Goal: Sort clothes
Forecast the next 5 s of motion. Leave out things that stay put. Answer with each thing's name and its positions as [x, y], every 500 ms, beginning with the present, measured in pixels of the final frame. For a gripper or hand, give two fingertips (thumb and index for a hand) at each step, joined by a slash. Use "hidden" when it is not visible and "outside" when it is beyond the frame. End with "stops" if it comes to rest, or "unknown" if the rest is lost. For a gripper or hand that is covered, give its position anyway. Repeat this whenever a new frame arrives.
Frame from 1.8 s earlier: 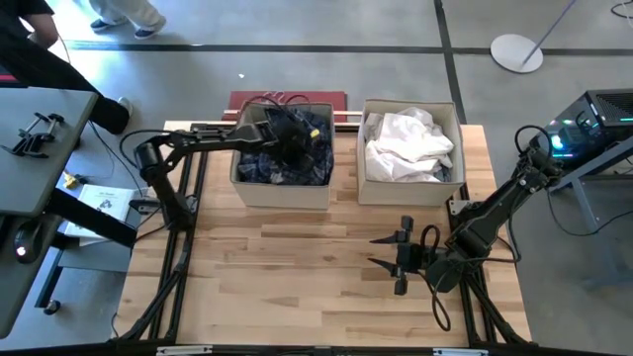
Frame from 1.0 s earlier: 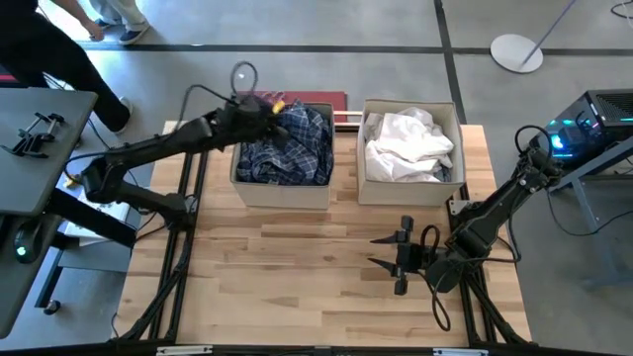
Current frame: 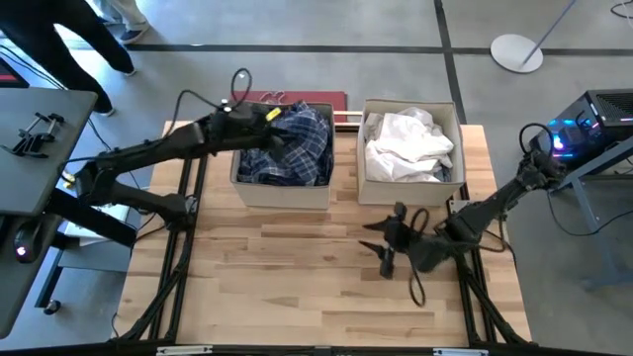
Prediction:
robot's left gripper: [289, 132]/[296, 137] [276, 169]/[281, 175] [267, 152]/[271, 155] [267, 144]/[271, 147] [257, 142]/[260, 146] [264, 197]/[266, 202] [288, 254]/[290, 260] [331, 269]/[330, 276] [278, 217]/[278, 223] [258, 196]/[258, 202] [251, 215]/[250, 217]
robot's right gripper: [359, 241]/[363, 228] [332, 194]/[337, 184] [300, 147]/[304, 139] [311, 145]/[315, 139] [313, 130]/[319, 121] [397, 206]/[397, 195] [410, 250]/[408, 241] [407, 240]/[403, 231] [421, 217]/[417, 208] [420, 216]/[418, 207] [408, 233]/[406, 224]

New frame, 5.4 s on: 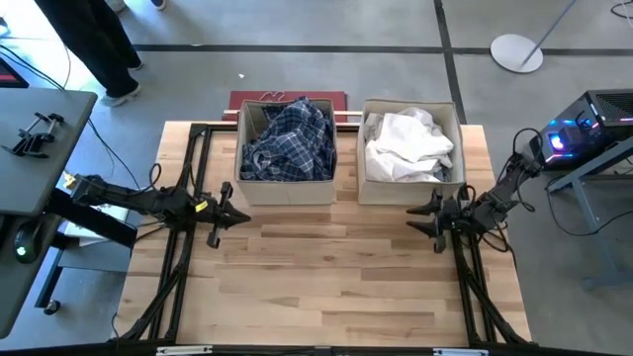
fabric bin of white clothes: [410, 152] [410, 151] [411, 150] [411, 150] [411, 151] [411, 151] [411, 151] [411, 151] [411, 151] [404, 153] [394, 154]
robot's right gripper: [406, 222]/[406, 213] [400, 207]/[401, 198] [397, 204]/[396, 196] [397, 204]/[396, 195] [397, 204]/[396, 195] [397, 203]/[396, 195] [427, 208]/[421, 198] [375, 201]/[375, 190] [370, 188]/[372, 177] [351, 187]/[351, 186] [342, 197]/[341, 197]

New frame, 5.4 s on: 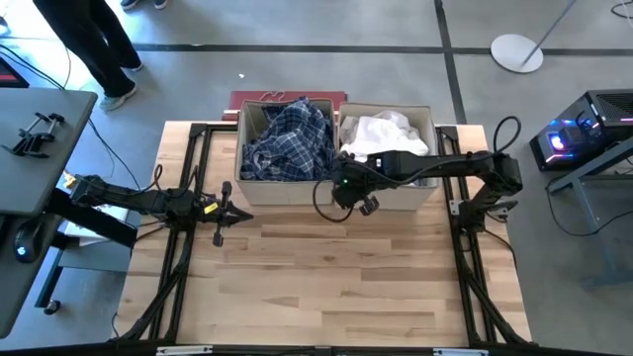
blue plaid shirt: [290, 142] [290, 142] [290, 142] [283, 142] [274, 141] stops
fabric bin of dark clothes: [287, 151] [287, 151] [287, 151] [279, 151] [269, 150] stops
fabric bin of white clothes: [387, 155] [386, 153] [385, 153] [377, 152] [369, 151] [369, 151] [369, 151] [371, 152] [376, 154] stops
robot's right gripper: [343, 190]/[339, 183] [352, 190]/[346, 177] [423, 233]/[423, 222] [429, 192]/[433, 187] [426, 187]/[429, 182] [390, 231]/[391, 226] [388, 223]/[388, 223] [394, 197]/[394, 197] [400, 215]/[400, 215] [396, 218]/[396, 218] [398, 213]/[398, 213]

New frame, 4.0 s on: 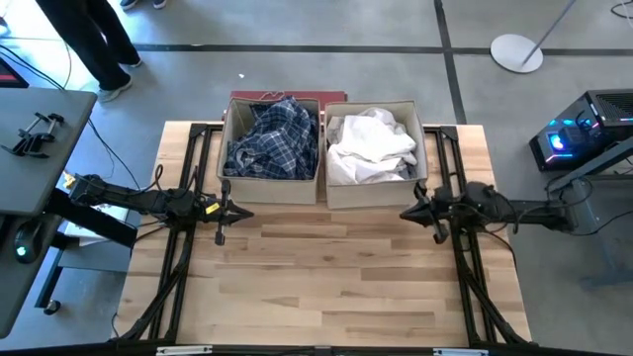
human hand: outside outside outside outside outside outside outside outside [38, 250]/[12, 234] [38, 239]/[21, 224] [38, 239]/[21, 224]

